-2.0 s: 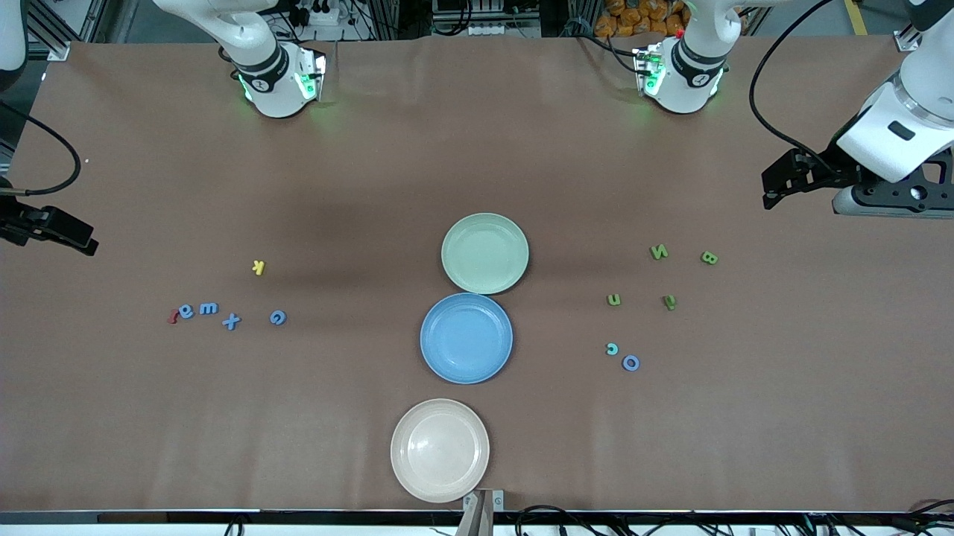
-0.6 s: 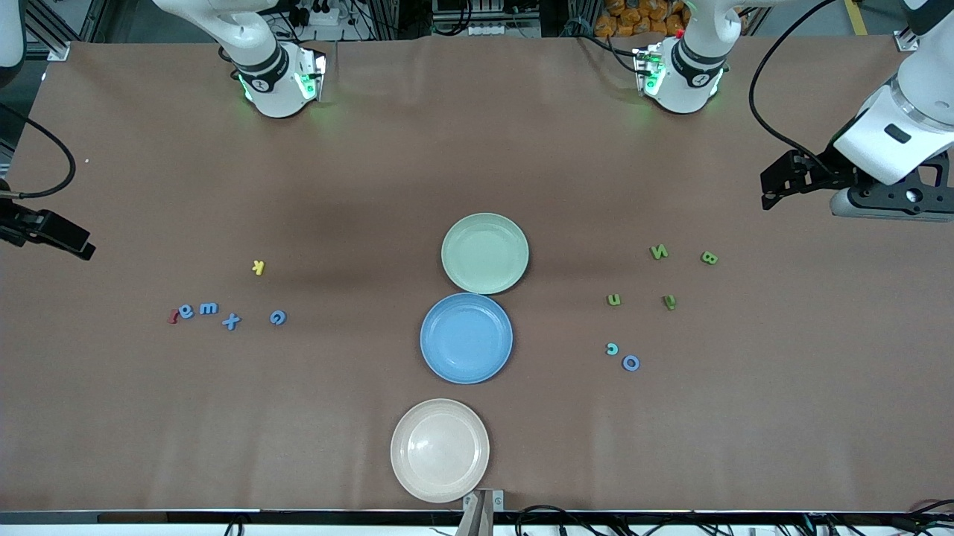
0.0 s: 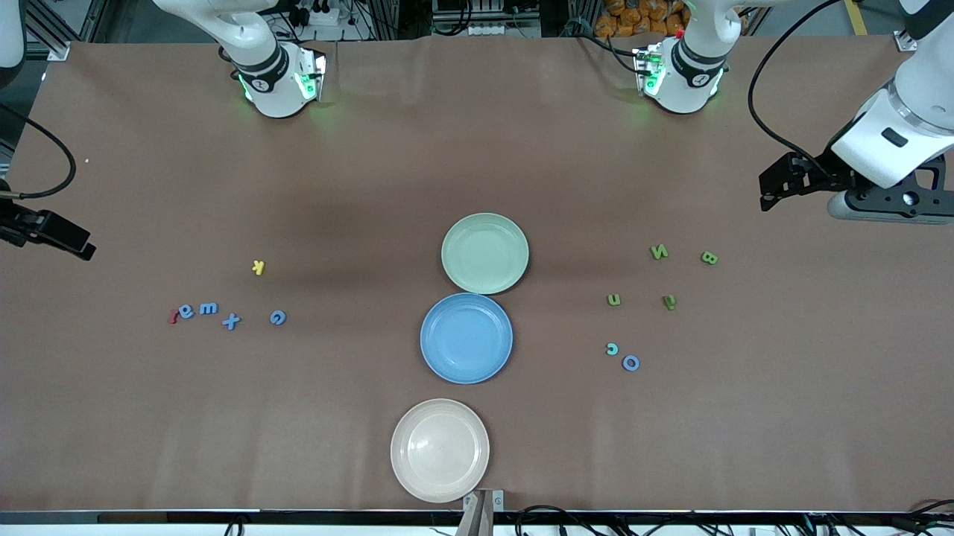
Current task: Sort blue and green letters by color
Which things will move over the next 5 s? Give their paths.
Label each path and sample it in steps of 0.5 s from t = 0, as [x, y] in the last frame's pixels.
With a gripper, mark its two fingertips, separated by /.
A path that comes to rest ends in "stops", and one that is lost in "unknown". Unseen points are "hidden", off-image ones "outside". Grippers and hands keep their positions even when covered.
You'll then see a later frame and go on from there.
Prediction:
robot's left gripper: [765, 207]/[828, 211] [761, 210]/[825, 214] [745, 227]/[805, 231] [717, 283]/[768, 286] [689, 302]/[733, 300] [660, 308]/[700, 300] [648, 310]/[685, 301] [650, 308]/[687, 298] [648, 306]/[684, 295] [656, 302]/[671, 297] [660, 302]/[664, 301]
robot's right gripper: [29, 242]/[89, 254] [31, 244]/[91, 256] [48, 264]/[107, 274] [83, 291]/[138, 299] [100, 310]/[151, 319] [151, 319]/[192, 339] [217, 318]/[245, 348] [248, 317]/[270, 346] [261, 310]/[281, 337] [276, 315]/[286, 327] [277, 316]/[285, 325]

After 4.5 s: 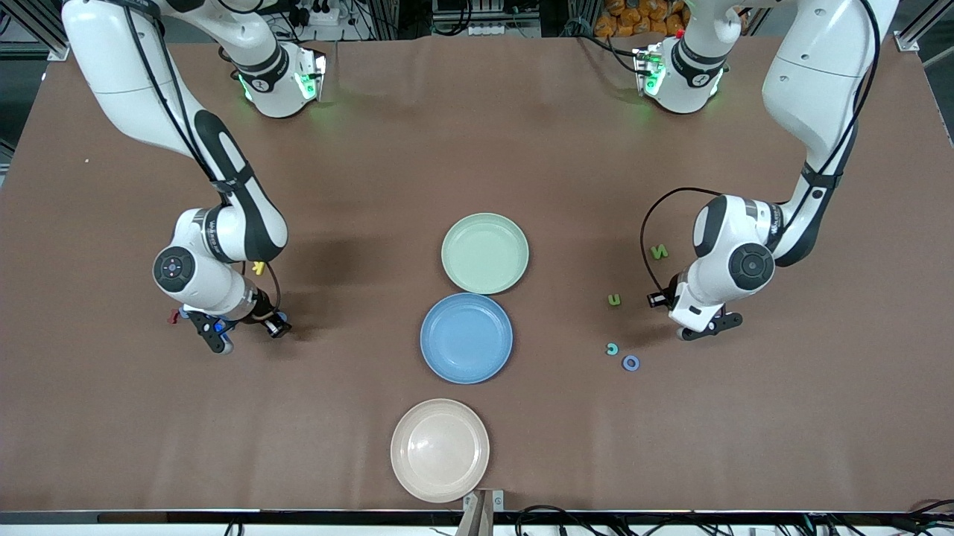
blue letter g: [280, 317] hidden hidden [331, 326] hidden hidden hidden [452, 335] stops
robot's left gripper: [655, 303]/[672, 297] [660, 302]/[665, 301] [640, 295]/[644, 294] [583, 265]/[587, 264] [537, 242]/[541, 240] [496, 238]/[500, 235] [492, 257]/[519, 240] [539, 287]/[574, 267] [578, 280]/[615, 266] [610, 275]/[648, 267] [631, 283]/[670, 278]
robot's right gripper: [276, 314]/[287, 328] [277, 316]/[285, 325] [276, 316]/[289, 320] [323, 321]/[338, 321] [391, 324]/[406, 321] [433, 331]/[448, 327] [432, 332]/[464, 324] [396, 343]/[436, 336] [305, 343]/[347, 333] [197, 353]/[241, 349] [167, 342]/[209, 343]

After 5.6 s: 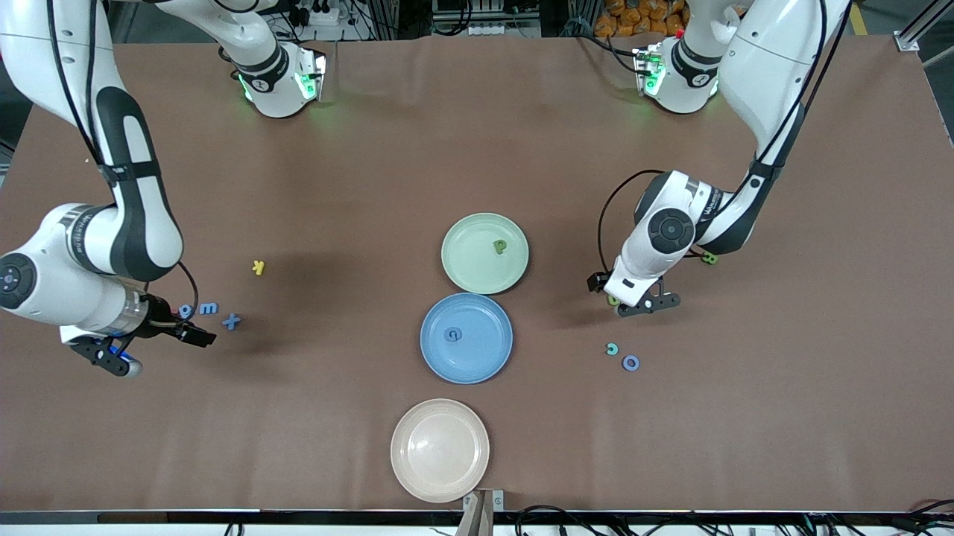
green letter u: [613, 299] hidden hidden hidden hidden hidden hidden hidden hidden [486, 244] [486, 244]
robot's left gripper: [599, 290]/[636, 282] [596, 299]/[633, 291] [594, 301]/[631, 293] [602, 302]/[621, 298] [606, 302]/[616, 300] [576, 287]/[586, 284] [522, 257]/[532, 253] [477, 230]/[487, 226] [472, 238]/[499, 226] [505, 265]/[539, 246] [568, 288]/[605, 270]
robot's right gripper: [180, 321]/[212, 339] [208, 318]/[235, 343] [214, 316]/[239, 340] [218, 312]/[242, 334] [226, 318]/[236, 328] [228, 320]/[237, 327] [244, 336]/[257, 338] [310, 334]/[323, 334] [383, 336]/[397, 333] [426, 338]/[439, 334] [444, 328]/[463, 325]

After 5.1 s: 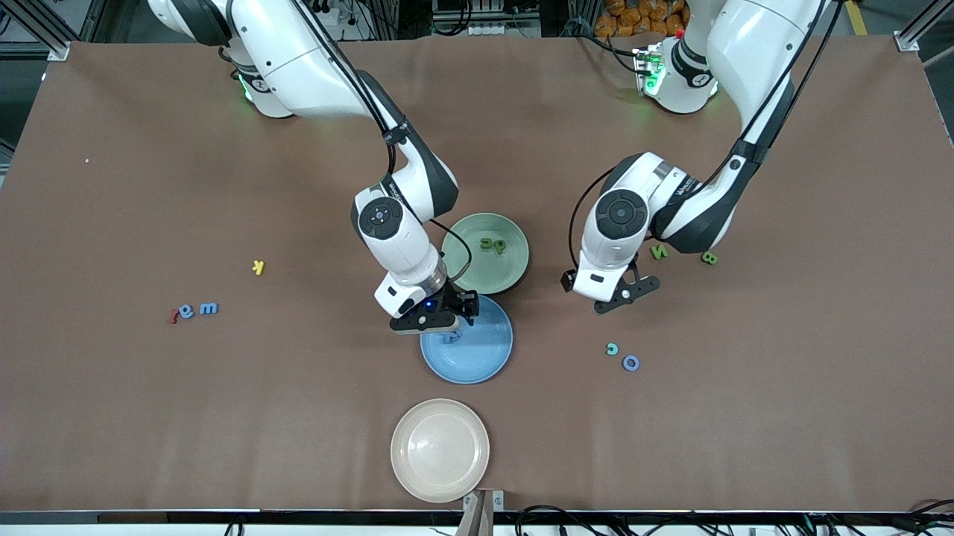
green letter N: [659, 252] hidden hidden hidden hidden hidden hidden hidden [656, 257] [653, 261] [631, 268]
robot's left gripper: [576, 287]/[613, 269] [597, 276]/[634, 262] [627, 263]/[664, 250] [653, 259]/[689, 247] [653, 256]/[687, 241] [646, 257]/[678, 241] [641, 257]/[673, 241] [639, 258]/[670, 242] [646, 257]/[660, 250] [647, 260]/[658, 254] [623, 270]/[635, 265]
robot's right gripper: [445, 325]/[470, 322] [414, 336]/[453, 331] [342, 359]/[383, 357] [235, 373]/[276, 377] [173, 353]/[211, 367] [151, 319]/[169, 355] [159, 314]/[160, 354] [170, 303]/[168, 342] [196, 301]/[192, 339] [206, 296]/[202, 332] [206, 296]/[202, 330]

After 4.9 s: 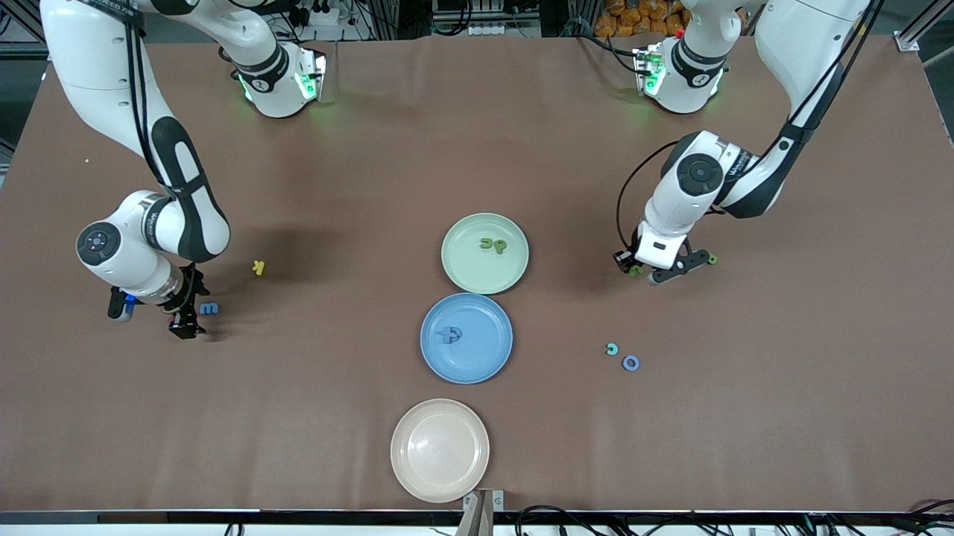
blue letter m: [209, 308] [210, 313] [210, 317] [217, 324] [254, 331] [309, 333] hidden [459, 302] [474, 313] [483, 319] [483, 319]
green letter N: [637, 270] [591, 260] [534, 238] [488, 224] [474, 239] stops
robot's left gripper: [626, 270]/[638, 265] [583, 263]/[594, 258] [525, 240]/[536, 235] [477, 221]/[489, 217] [474, 233]/[496, 223] [525, 275]/[556, 254] [579, 291]/[611, 268] [611, 295]/[645, 272] [655, 290]/[687, 266] [709, 270]/[734, 242] [728, 273]/[747, 244]
robot's right gripper: [206, 296]/[201, 330] [210, 309]/[208, 322] [209, 313]/[208, 323] [209, 321]/[212, 331] [246, 332]/[254, 339] [325, 328]/[336, 330] [389, 329]/[401, 328] [430, 331]/[442, 329] [446, 327]/[468, 322] [431, 331]/[471, 322] [385, 348]/[426, 340]

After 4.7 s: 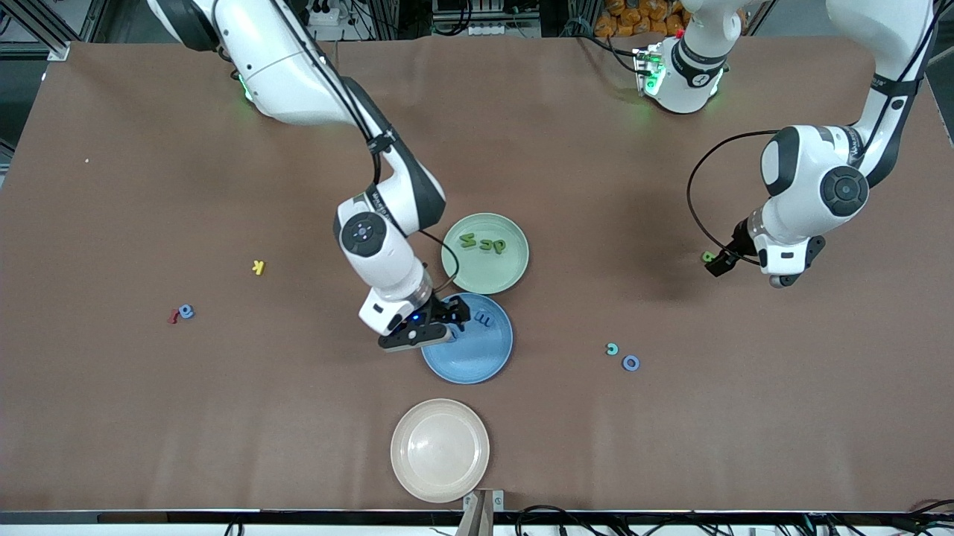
green letter B: [708, 258] [708, 258] [708, 258] [708, 259] [708, 260] [707, 262] [701, 275] hidden hidden hidden [514, 253]
robot's left gripper: [711, 269]/[735, 241] [729, 275]/[747, 246] [711, 282]/[726, 251] [704, 280]/[718, 250] [705, 279]/[716, 251] [710, 272]/[713, 262] [705, 279]/[708, 270] [680, 308]/[685, 300] [608, 299]/[615, 292] [521, 261]/[529, 256] [506, 248]/[515, 242]
robot's right gripper: [422, 335]/[462, 327] [364, 356]/[405, 347] [293, 374]/[335, 365] [216, 366]/[260, 363] [154, 338]/[197, 347] [146, 316]/[170, 349] [150, 315]/[156, 354] [155, 299]/[157, 337] [176, 293]/[176, 330] [183, 290]/[183, 326] [183, 289]/[183, 324]

